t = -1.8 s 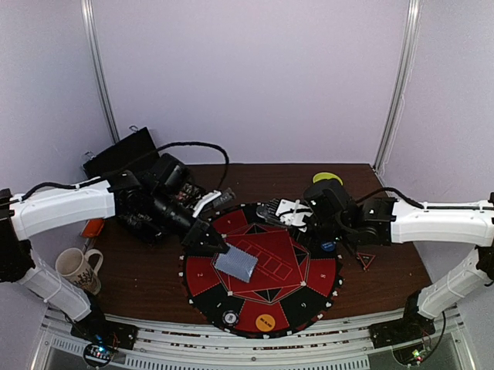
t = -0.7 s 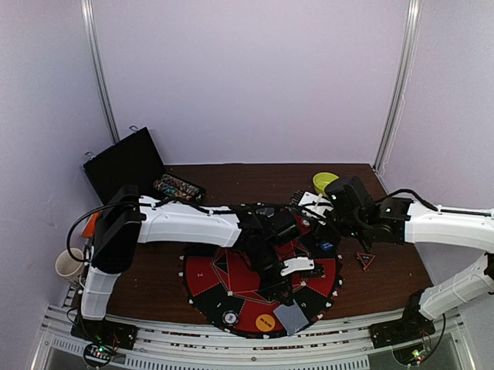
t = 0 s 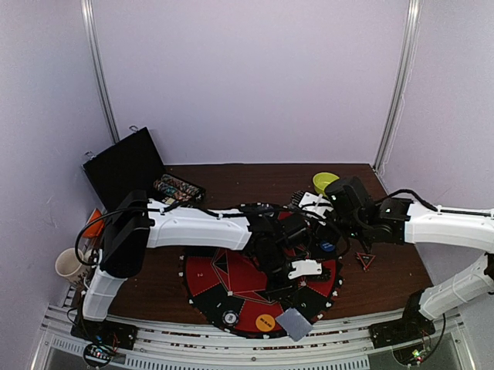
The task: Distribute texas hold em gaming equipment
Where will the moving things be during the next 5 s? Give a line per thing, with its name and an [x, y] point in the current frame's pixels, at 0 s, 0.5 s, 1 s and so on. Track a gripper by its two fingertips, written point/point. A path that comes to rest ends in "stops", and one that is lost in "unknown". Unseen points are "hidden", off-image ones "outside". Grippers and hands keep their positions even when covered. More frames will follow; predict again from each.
deck of blue-backed cards: hidden hidden hidden [284, 222] [273, 223] [261, 223] [255, 225] [252, 224] [252, 228] stops
left gripper: [300, 303]/[282, 304] [296, 301]/[274, 301] [278, 259]/[258, 261] [255, 205]/[239, 212] [254, 205]/[241, 215] [253, 207]/[244, 219] [252, 211]/[244, 223] [248, 210]/[240, 223] [246, 213]/[237, 225] [246, 216]/[237, 228] [246, 217]/[236, 229]
right gripper: [299, 211]/[300, 219] [299, 211]/[300, 219] [291, 214]/[293, 222] [282, 218]/[284, 226] [271, 219]/[273, 227] [260, 219]/[262, 228] [254, 221]/[256, 230] [252, 221]/[254, 229] [254, 224]/[257, 232] stops

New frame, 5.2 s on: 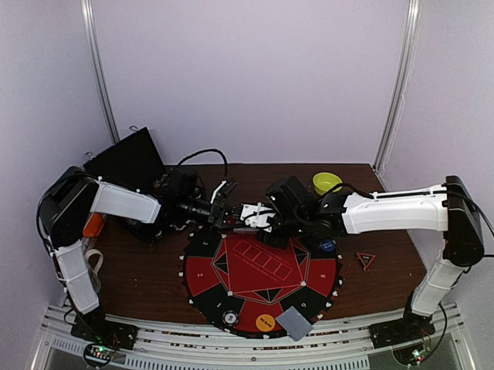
deck of blue-backed cards: [251, 230] [253, 229] [253, 228] [253, 229] [253, 229] [253, 228] [253, 228] [253, 228] [252, 233] [250, 244] [245, 254]
left gripper: [245, 217]/[236, 229] [248, 215]/[239, 227] [249, 218]/[242, 227] [250, 224]/[245, 230] [246, 222]/[242, 227] [243, 218]/[239, 222] [246, 219]/[243, 223] [242, 219]/[240, 222] [234, 218]/[231, 222] [221, 217]/[215, 223] [210, 216]/[200, 223]
right gripper: [255, 227]/[257, 235] [255, 225]/[258, 233] [255, 225]/[258, 233] [255, 225]/[258, 234] [255, 225]/[258, 234] [255, 225]/[258, 234] [255, 225]/[258, 234] [255, 225]/[258, 234] [255, 230]/[257, 239] [254, 241]/[255, 250] [250, 251]/[250, 261]

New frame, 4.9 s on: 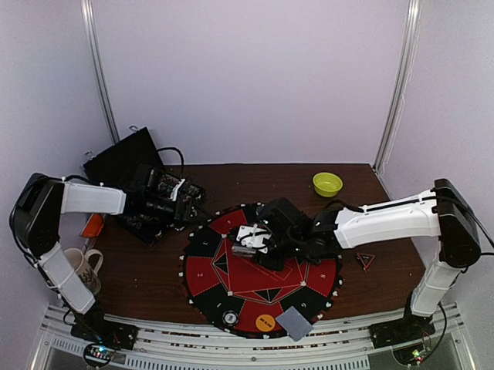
deck of blue-backed cards: [248, 252] [234, 262] [219, 272] [217, 273] [218, 271] [218, 270] [218, 271] [218, 272] [220, 271] stops
blue-backed playing card: [247, 250] [233, 260] [219, 269] [217, 270] [218, 269] [218, 267] [218, 268] [218, 269] [220, 268] stops
left gripper: [211, 216]/[202, 223] [203, 215]/[193, 223] [195, 214]/[183, 223] [192, 215]/[181, 225] [192, 225]/[180, 234] [192, 233]/[179, 241] [192, 233]/[179, 241] [192, 233]/[179, 241] [197, 243]/[184, 251] [206, 259]/[195, 265] [214, 265]/[205, 270]
right gripper: [253, 249]/[253, 258] [238, 259]/[238, 268] [223, 269]/[223, 278] [218, 270]/[217, 281] [219, 269]/[217, 281] [220, 267]/[217, 280] [219, 268]/[216, 279] [221, 269]/[218, 281] [222, 265]/[221, 275] [228, 262]/[229, 268] [235, 264]/[238, 271]

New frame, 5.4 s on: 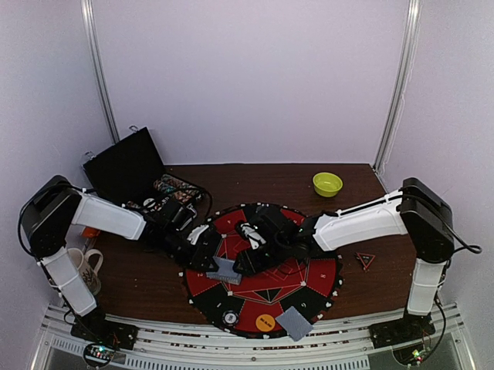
blue-backed playing card: [224, 267] [224, 268] [223, 269] [223, 269] [222, 269] [222, 269] [222, 269] [221, 268] [217, 260] [212, 248] [211, 242]
left gripper: [219, 267]/[211, 272] [221, 267]/[213, 272] [223, 267]/[216, 272] [224, 267]/[218, 271] [224, 267]/[219, 271] [223, 265]/[218, 269] [220, 263]/[216, 266] [216, 262]/[213, 265] [208, 252]/[205, 255] [203, 239]/[200, 242] [202, 233]/[199, 237]
right gripper: [234, 267]/[237, 272] [233, 269]/[237, 274] [230, 271]/[235, 277] [230, 276]/[231, 284] [230, 277]/[228, 285] [230, 277]/[227, 284] [230, 277]/[227, 284] [230, 277]/[227, 284] [230, 277]/[227, 284] [227, 273]/[230, 281] [228, 260]/[239, 267]

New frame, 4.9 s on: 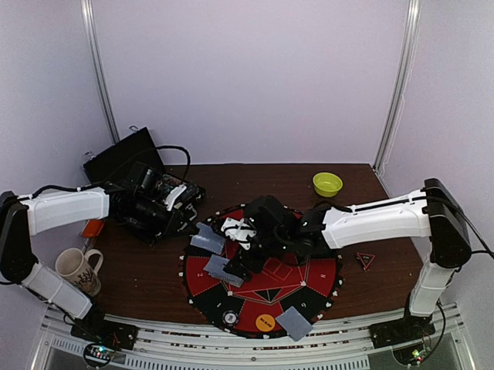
blue-backed playing card: [208, 239] [216, 252] [221, 262] [222, 265] [220, 265] [218, 265] [217, 263] [217, 261] stops
left gripper: [200, 229]/[197, 233] [207, 244]/[204, 248] [212, 254]/[209, 258] [216, 257]/[213, 260] [216, 259]/[212, 262] [211, 257]/[208, 261] [209, 253]/[206, 257] [207, 249]/[204, 253] stops
right gripper: [224, 268]/[234, 276] [235, 253]/[242, 260] [231, 272]/[230, 280] [230, 275]/[228, 282] [230, 275]/[228, 282] [230, 275]/[228, 282] [230, 275]/[228, 282] [231, 270]/[232, 277] [236, 254]/[244, 261] [237, 250]/[248, 256] [235, 257]/[244, 263]

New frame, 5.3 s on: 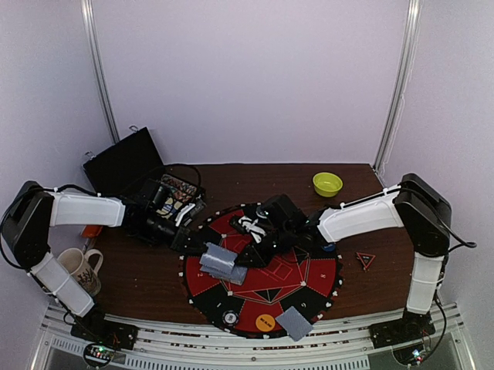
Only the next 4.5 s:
blue-backed playing card: [218, 258] [219, 258] [219, 258] [219, 258] [219, 258] [220, 257] [220, 253] [220, 246] [220, 243] [220, 242]
left gripper: [208, 247]/[205, 252] [208, 247]/[205, 252] [208, 247]/[205, 251] [208, 247]/[205, 251] [208, 247]/[205, 251] [208, 246]/[205, 250] [208, 243]/[205, 247] [207, 236]/[204, 240] [207, 233]/[204, 236] [206, 232]/[204, 236]
right gripper: [235, 261]/[242, 266] [235, 263]/[242, 268] [234, 264]/[239, 268] [234, 262]/[238, 266] [235, 262]/[238, 266] [235, 262]/[238, 266] [238, 261]/[240, 265] [237, 250]/[239, 254] [237, 244]/[240, 249] [238, 244]/[240, 248]

